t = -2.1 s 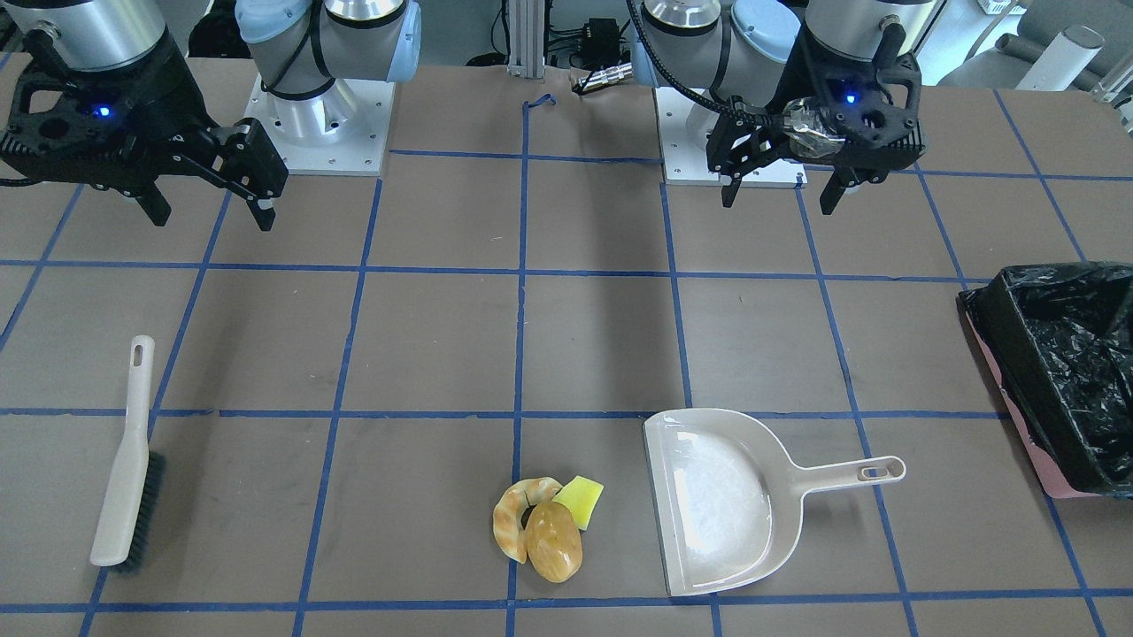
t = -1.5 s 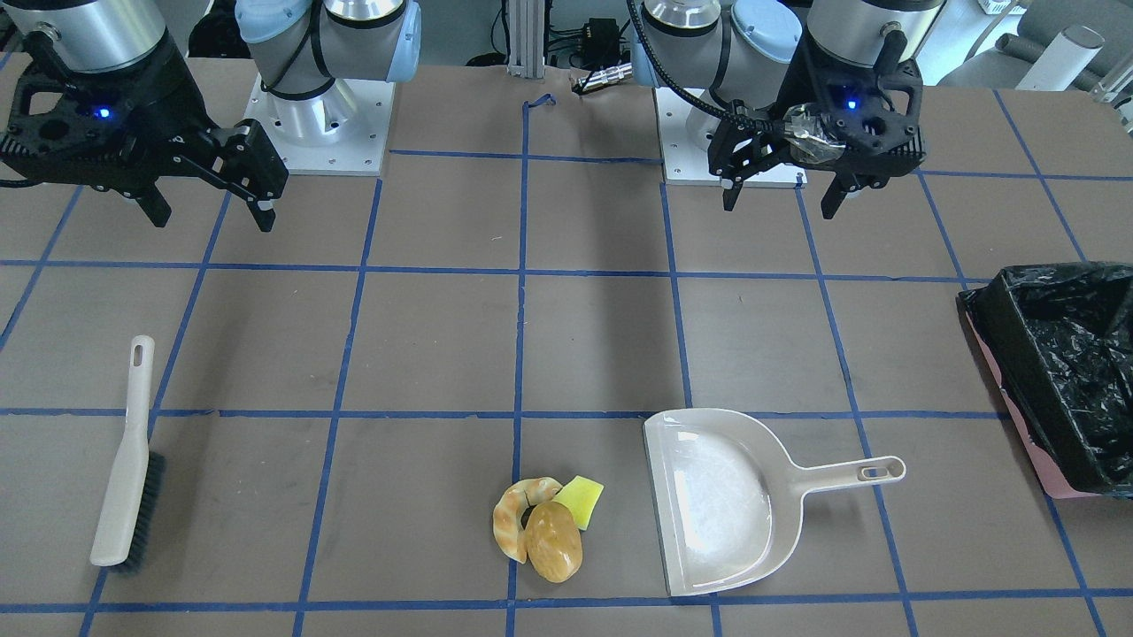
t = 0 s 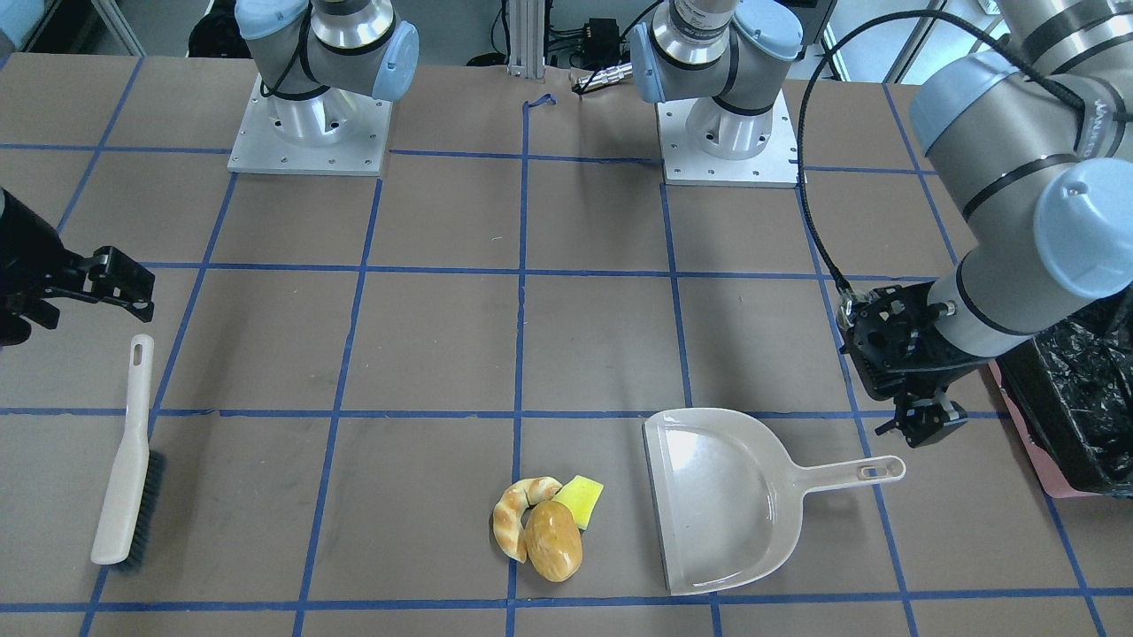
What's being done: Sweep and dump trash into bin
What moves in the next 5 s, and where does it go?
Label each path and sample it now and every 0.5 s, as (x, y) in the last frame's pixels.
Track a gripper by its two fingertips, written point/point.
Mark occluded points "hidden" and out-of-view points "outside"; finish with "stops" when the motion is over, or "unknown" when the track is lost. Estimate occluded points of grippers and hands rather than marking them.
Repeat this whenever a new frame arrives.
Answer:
white hand brush: (127, 464) (127, 464) (127, 464) (128, 463) (132, 462) (160, 464) (202, 470) (288, 486) (370, 476) (445, 467) (465, 468)
robot's left gripper: (878, 425)/(845, 352) (891, 455)/(870, 383) (903, 475)/(878, 403) (902, 496)/(873, 425) (885, 502)/(857, 432) (862, 504)/(840, 440) (856, 501)/(838, 444) (850, 490)/(838, 450) (852, 482)/(844, 458) stops
robot's right gripper: (150, 315)/(62, 322) (145, 369)/(67, 378) (167, 376)/(95, 387) (168, 375)/(113, 383) (158, 379)/(132, 383) (160, 378)/(140, 380) (232, 380)/(210, 381) (330, 397)/(309, 394) (412, 391)/(392, 388) (466, 372)/(447, 371) (490, 369)/(471, 368)

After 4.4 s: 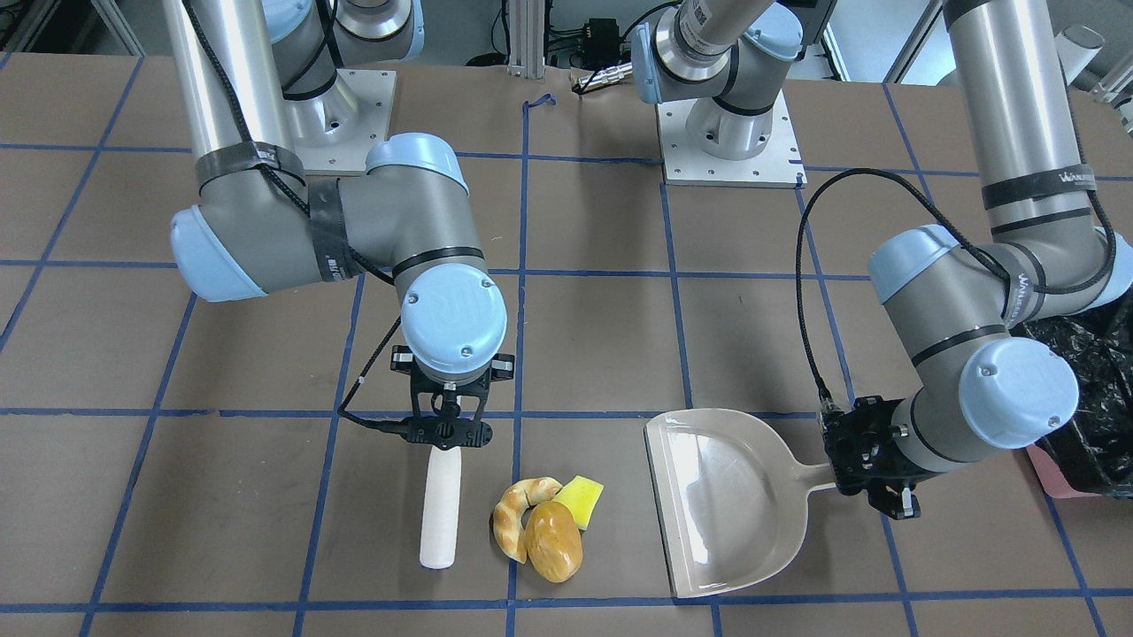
white hand brush: (443, 467) (463, 468) (484, 469) (512, 470) (551, 473) (592, 480) (632, 476) (671, 460) (709, 443) (668, 455) (636, 466)
curved croissant: (519, 513) (522, 513) (524, 513) (545, 510) (584, 506) (623, 507) (642, 508) (636, 509) stops
brown potato: (552, 541) (554, 541) (555, 541) (585, 540) (630, 545) (652, 562) (680, 564) (717, 548) (754, 532) (720, 520) (692, 512)
yellow sponge piece: (577, 501) (579, 501) (580, 501) (593, 490) (622, 477) (657, 474) (687, 468) (710, 458) (733, 448) (725, 454) (717, 458)
robot's right gripper: (462, 373)/(442, 371) (489, 368)/(470, 367) (503, 377)/(484, 376) (528, 378)/(510, 377) (561, 389)/(542, 388) (599, 393)/(581, 393) (637, 392)/(619, 393) (679, 362)/(661, 364) (707, 358)/(689, 359) (688, 362)/(669, 364) (613, 381)/(593, 382)

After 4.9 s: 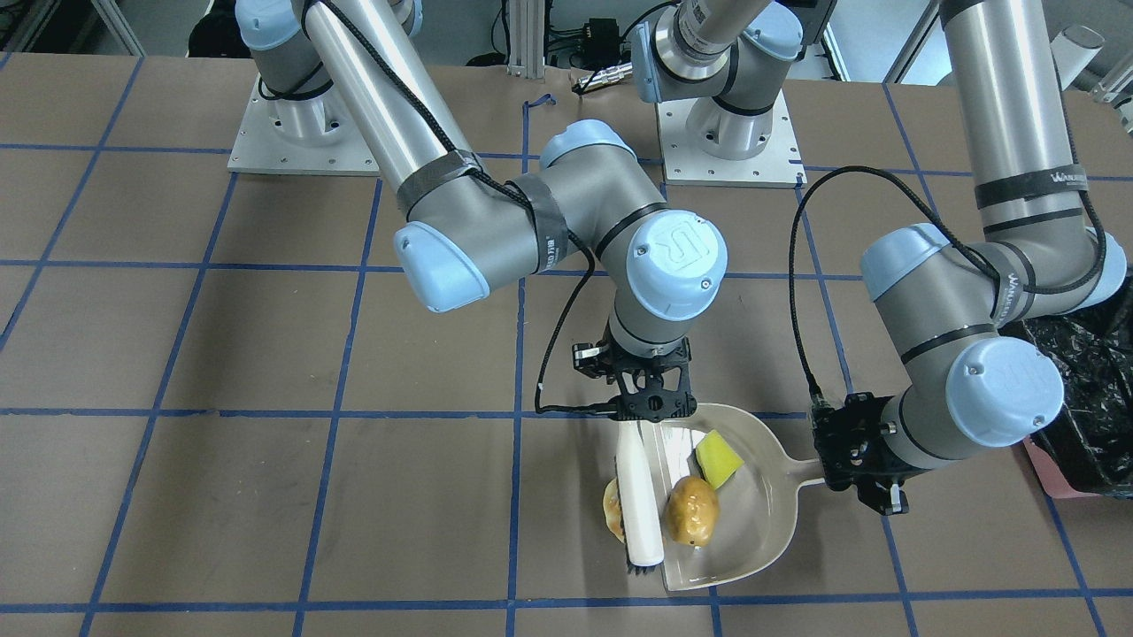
white hand brush: (635, 465) (636, 466) (637, 467) (637, 467) (673, 453) (683, 447) (618, 464) (553, 481) (409, 482) (243, 478) (168, 474)
white dustpan: (733, 492) (733, 492) (733, 492) (733, 492) (733, 492) (733, 492) (733, 492) (733, 492) (766, 473) (809, 450) (932, 379)
curved croissant: (627, 506) (638, 505) (649, 505) (660, 504) (704, 500) (737, 497) (733, 495) (729, 492) (760, 474) (802, 451) (918, 382)
brown potato: (692, 511) (693, 513) (695, 515) (696, 517) (724, 527) (745, 534) (744, 534) (744, 534) (780, 517) (826, 496) (951, 426)
yellow sponge piece: (717, 458) (718, 458) (718, 458) (719, 458) (730, 457) (738, 456) (736, 455) (733, 453) (763, 434) (801, 409) (915, 341)
robot's left gripper: (843, 480)/(837, 455) (843, 480)/(836, 455) (843, 480)/(836, 455) (844, 479)/(837, 455) (844, 479)/(837, 455) (842, 479)/(836, 455) (841, 479)/(834, 455) (843, 478)/(836, 454) (852, 471)/(844, 447) (914, 439)/(905, 415) (1036, 385)/(1026, 360)
robot's right gripper: (632, 373)/(613, 374) (585, 395)/(566, 396) (592, 404)/(573, 405) (635, 388)/(617, 388) (689, 362)/(671, 363) (698, 360)/(680, 361) (669, 371)/(651, 373) (592, 380)/(573, 380) (434, 379)/(412, 378) (278, 382)/(257, 381) (176, 385)/(155, 386)

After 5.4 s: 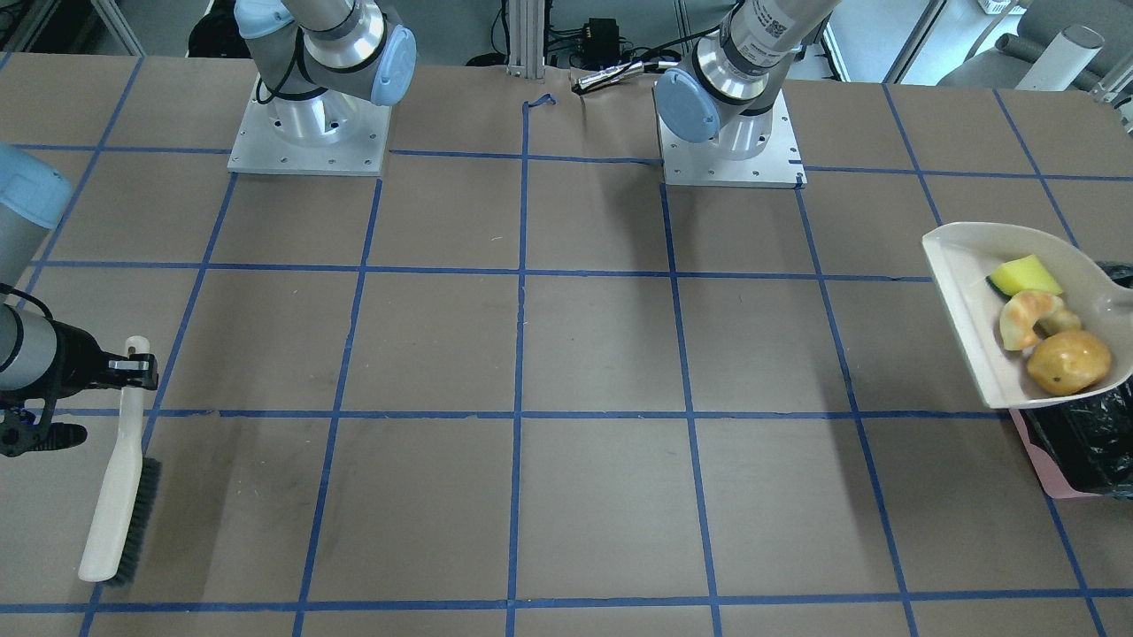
white hand brush: (120, 471) (124, 463) (123, 459) (120, 458) (125, 454) (130, 452) stops
white dustpan: (1048, 311) (1109, 278) hidden hidden hidden hidden hidden hidden hidden hidden hidden
curved croissant: (1027, 317) (1088, 290) hidden hidden hidden hidden hidden (1082, 350) (1072, 344) (1059, 336) (1050, 331)
brown potato: (1068, 361) (1113, 330) hidden hidden hidden hidden (1104, 354) (1051, 345) hidden hidden hidden
yellow sponge piece: (1023, 276) (1093, 251) hidden hidden hidden hidden hidden (1129, 320) hidden hidden hidden
robot's right gripper: (156, 382)/(135, 383) (156, 376)/(136, 376) (157, 373)/(137, 373) (156, 373)/(136, 372) (161, 370)/(141, 370) (161, 368)/(137, 367) (167, 368)/(132, 367) (163, 371)/(126, 369) (119, 371)/(69, 369) (82, 302)/outside (114, 259)/(15, 253)

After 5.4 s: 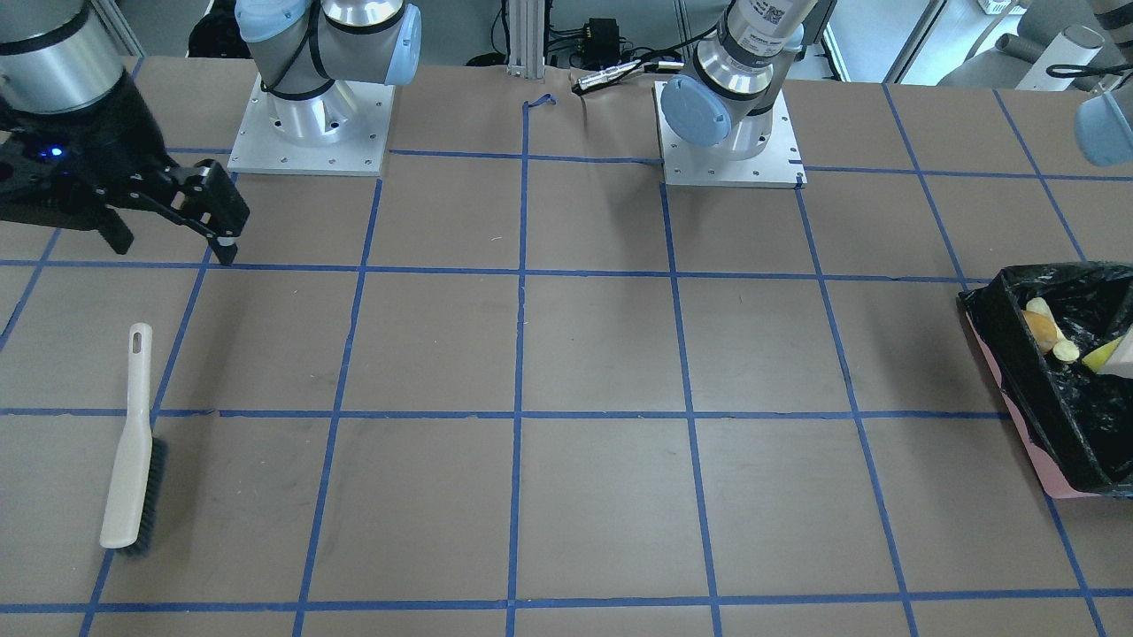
white dustpan: hidden hidden (1121, 310) (1026, 343) (931, 377) (839, 439) (795, 471) (752, 501) (740, 500) (728, 499) (722, 499)
robot's left gripper: outside outside outside outside (1102, 376)/(1092, 350) (972, 432)/(962, 406) (894, 477)/(886, 451) (868, 500)/(863, 474) (853, 505)/(848, 479) (835, 506)/(831, 481) (833, 509)/(829, 478)
robot's right gripper: (230, 260)/(133, 249) (294, 255)/(200, 243) (296, 249)/(202, 239) (306, 244)/(212, 236) (310, 233)/(217, 226) (311, 226)/(218, 220) stops

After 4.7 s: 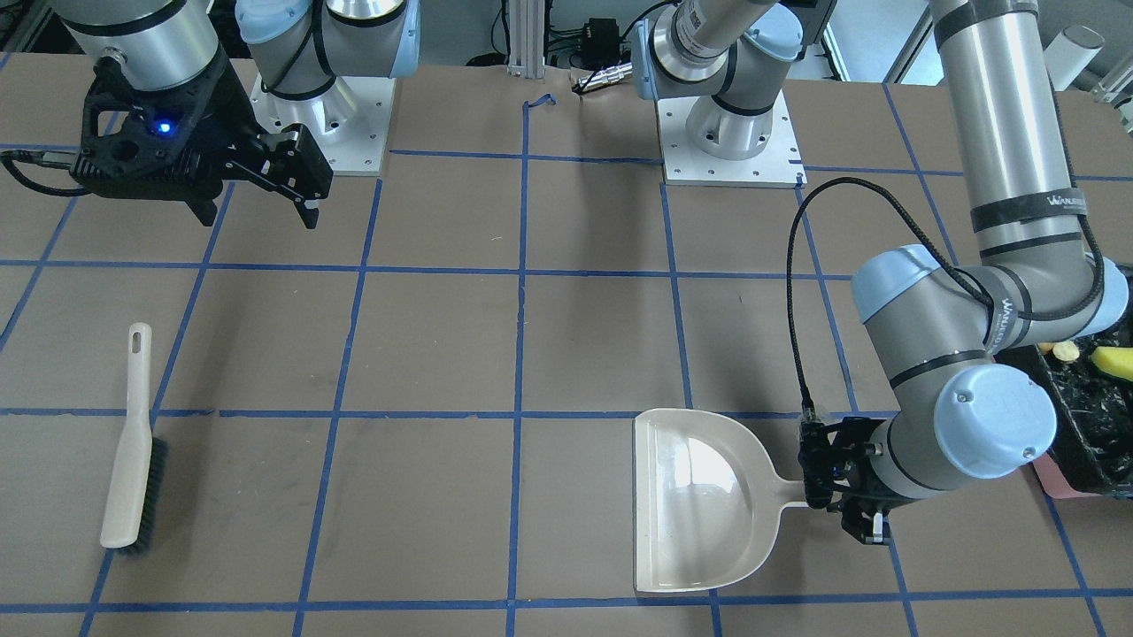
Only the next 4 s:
robot's left gripper: (831, 506)/(828, 480) (837, 514)/(832, 478) (807, 486)/(800, 451) (789, 407)/(771, 370) (810, 304)/(750, 250) (820, 226)/(738, 188) (854, 222)/(767, 194) (854, 226)/(767, 204) (855, 222)/(766, 206)

